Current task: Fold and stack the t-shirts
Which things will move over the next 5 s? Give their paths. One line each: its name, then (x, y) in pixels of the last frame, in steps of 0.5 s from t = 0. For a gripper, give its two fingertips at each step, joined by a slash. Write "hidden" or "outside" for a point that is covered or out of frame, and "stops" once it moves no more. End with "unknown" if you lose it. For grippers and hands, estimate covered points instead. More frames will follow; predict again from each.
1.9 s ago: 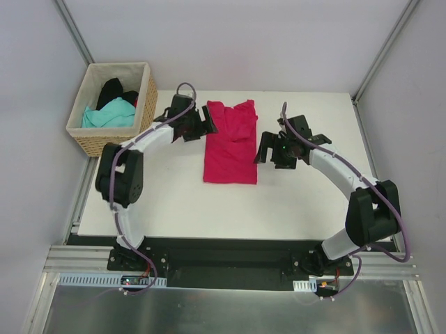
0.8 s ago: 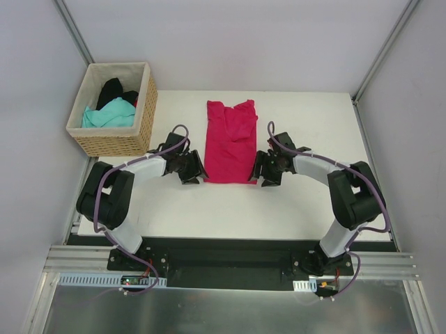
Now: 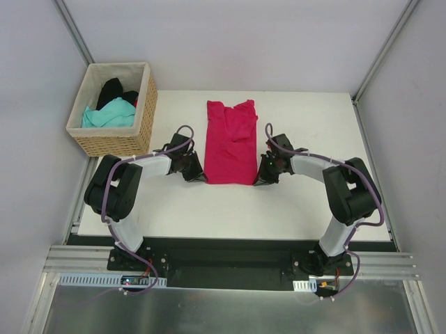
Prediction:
red t-shirt: (231, 143) (231, 166) (229, 166) (230, 159) (230, 156) (229, 154) stops
robot's left gripper: (206, 180)/(207, 180) (203, 206)/(203, 205) (198, 193)/(198, 193) (201, 155)/(202, 155) (202, 142)/(203, 142) (204, 133)/(204, 133) (192, 127)/(212, 121) (197, 107)/(216, 99) (208, 130)/(222, 117) (208, 132)/(222, 119) (179, 105)/(200, 99)
robot's right gripper: (254, 184)/(254, 184) (261, 209)/(261, 209) (261, 197)/(261, 197) (263, 161)/(263, 161) (258, 148)/(258, 148) (256, 142)/(256, 142) (248, 129)/(267, 133) (246, 118)/(262, 125) (242, 124)/(256, 135) (242, 125)/(256, 135) (261, 111)/(281, 116)

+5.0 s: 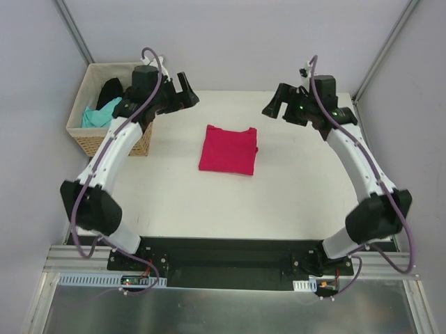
red t-shirt: (229, 151) (229, 151) (229, 151) (229, 151) (229, 151) (229, 151) (229, 151) (238, 149) (278, 141) (303, 140) (321, 146)
robot's left gripper: (176, 105)/(199, 100) (175, 139)/(197, 133) (167, 146)/(187, 137) (164, 155)/(184, 145) (163, 154)/(183, 145) (163, 155)/(183, 145) (164, 154)/(184, 145) (163, 153)/(183, 144) (160, 152)/(181, 143) (158, 146)/(179, 137) (157, 142)/(179, 134)
robot's right gripper: (264, 112)/(284, 118) (269, 146)/(291, 153) (256, 152)/(280, 156) (242, 155)/(262, 159) (245, 142)/(262, 149) (247, 152)/(260, 159) (246, 151)/(256, 157) (259, 150)/(260, 150) (301, 139)/(302, 139) (327, 142)/(328, 142) (350, 154)/(351, 154)

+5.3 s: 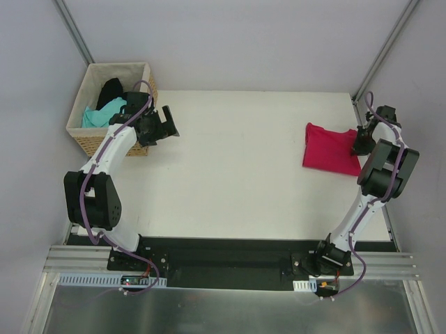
robot's left gripper: (157, 142)/(179, 134) (158, 142)/(180, 134) (161, 136)/(182, 128) (157, 141)/(178, 133) (155, 142)/(176, 134) (144, 131)/(168, 125) (143, 127)/(167, 119) (144, 125)/(168, 118) (144, 124)/(168, 118) (142, 125)/(167, 120) (140, 125)/(165, 119)
robot's right gripper: (354, 154)/(355, 155) (358, 154)/(359, 154) (357, 121)/(382, 128) (337, 139)/(355, 153) (341, 136)/(359, 151) (338, 124)/(356, 140) (345, 125)/(373, 136) (340, 128)/(367, 139) (340, 129)/(365, 142) (341, 128)/(366, 141) (347, 128)/(372, 142)

